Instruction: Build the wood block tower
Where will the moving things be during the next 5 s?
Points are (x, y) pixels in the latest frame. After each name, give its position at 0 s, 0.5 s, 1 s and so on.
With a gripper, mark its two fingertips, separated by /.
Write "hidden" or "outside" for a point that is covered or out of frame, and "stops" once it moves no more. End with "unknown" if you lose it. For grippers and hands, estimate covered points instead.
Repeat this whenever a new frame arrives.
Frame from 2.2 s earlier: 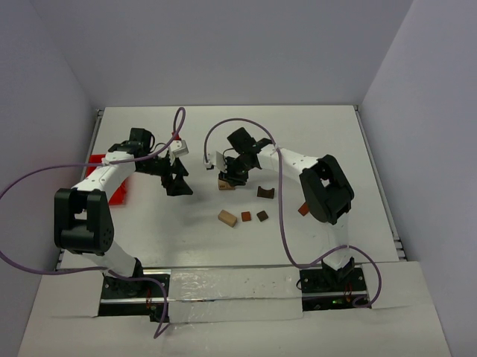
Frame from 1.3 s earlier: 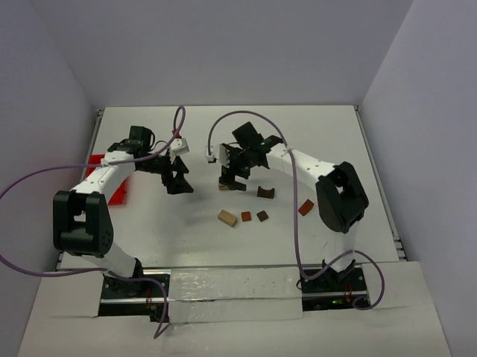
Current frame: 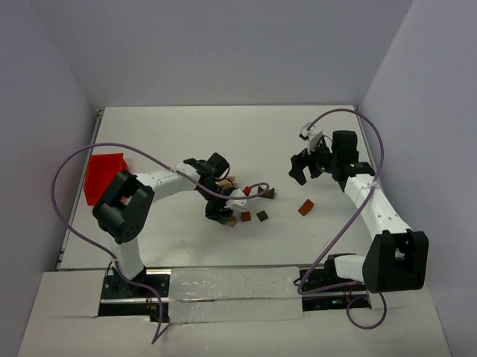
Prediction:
light wood rectangular block: (227, 218) (228, 217) (223, 174) (220, 170) (223, 174) (224, 176) stops
left gripper: (224, 222)/(232, 213) (226, 220)/(230, 212) (221, 180)/(226, 170) (219, 175)/(224, 164) (221, 180)/(227, 169) (222, 182)/(228, 170) (223, 182)/(230, 170) (224, 184)/(231, 171) (224, 187)/(233, 172) (225, 185)/(233, 170) (225, 182)/(232, 170)

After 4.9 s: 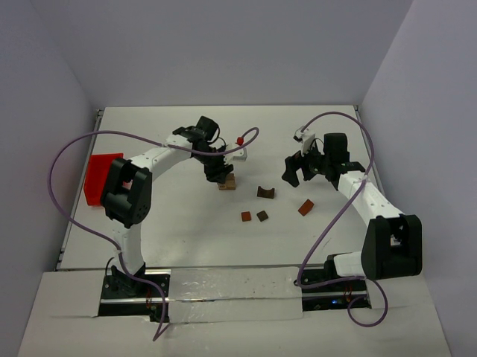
left gripper: (225, 183)/(232, 170) (225, 181)/(232, 169) (225, 180)/(232, 168) (226, 181)/(233, 169) (226, 182)/(233, 169) (226, 181)/(233, 169) (226, 181)/(233, 169) (227, 182)/(234, 169) (227, 184)/(236, 170) (218, 168)/(217, 150) (214, 173)/(210, 154)
right gripper: (295, 187)/(282, 177) (295, 187)/(282, 177) (295, 187)/(282, 177) (295, 187)/(282, 177) (295, 187)/(282, 178) (295, 187)/(282, 178) (295, 187)/(282, 178) (295, 187)/(282, 178) (295, 188)/(282, 178) (285, 195)/(272, 188) (275, 200)/(260, 193)

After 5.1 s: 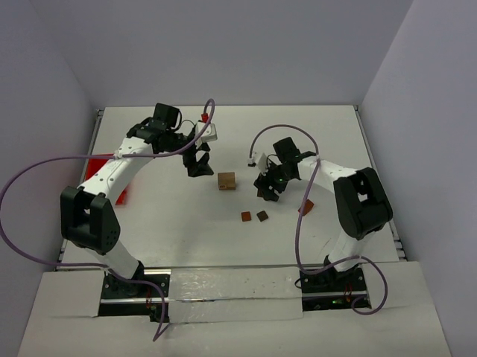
dark brown arch block: (266, 193) (266, 193) (263, 194) (257, 193) (258, 195) (249, 209) (239, 220) (237, 225) stops
left gripper: (213, 174)/(209, 155) (212, 176)/(208, 157) (210, 169)/(204, 148) (211, 156)/(207, 127) (210, 189)/(214, 160) (220, 217)/(227, 201) (228, 223)/(231, 219) (229, 227)/(232, 223) (231, 230)/(233, 226) (231, 230)/(233, 227) (228, 225)/(230, 220)
right gripper: (274, 201)/(259, 193) (269, 199)/(259, 193) (268, 200)/(260, 194) (264, 200)/(259, 195) (264, 205)/(259, 199) (256, 218)/(251, 213) (247, 229)/(242, 224) (245, 234)/(239, 229) (244, 236)/(237, 231) (244, 237)/(235, 231) (250, 206)/(244, 200)

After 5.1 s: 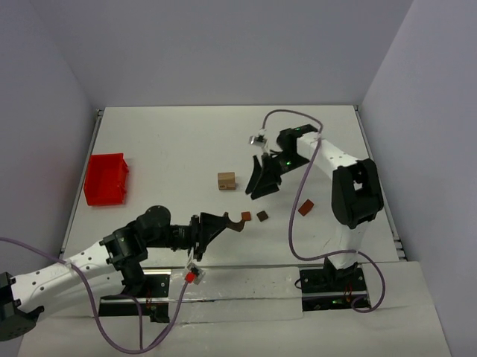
dark brown arch block: (234, 223) (238, 188) (229, 170) (221, 179) (221, 167) (222, 166) (223, 168) (225, 169) stops
left gripper: (227, 224)/(230, 219) (234, 193)/(234, 182) (224, 175)/(224, 165) (217, 183)/(218, 174) (216, 172)/(218, 163) (218, 170)/(219, 161) (219, 173)/(220, 164) (220, 174)/(222, 164) stops
right gripper: (252, 199)/(246, 193) (293, 160)/(291, 155) (296, 169)/(288, 163) (290, 163)/(284, 160) (294, 172)/(277, 167) stops

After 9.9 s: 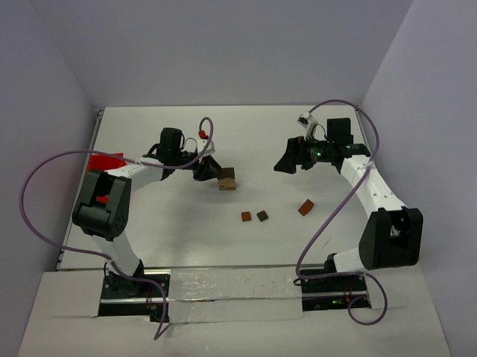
left gripper: (220, 177)/(221, 167) (221, 177)/(222, 167) (221, 177)/(222, 167) (221, 177)/(222, 167) (221, 179)/(222, 165) (223, 183)/(220, 162) (214, 177)/(212, 155) (201, 180)/(198, 157) (189, 176)/(182, 155) stops
right gripper: (291, 173)/(274, 169) (291, 173)/(274, 169) (291, 173)/(274, 169) (291, 173)/(274, 169) (291, 173)/(274, 169) (291, 173)/(274, 169) (287, 186)/(270, 182) (282, 207)/(264, 205) (274, 216)/(255, 210) (265, 221)/(249, 217) (256, 223)/(240, 219)

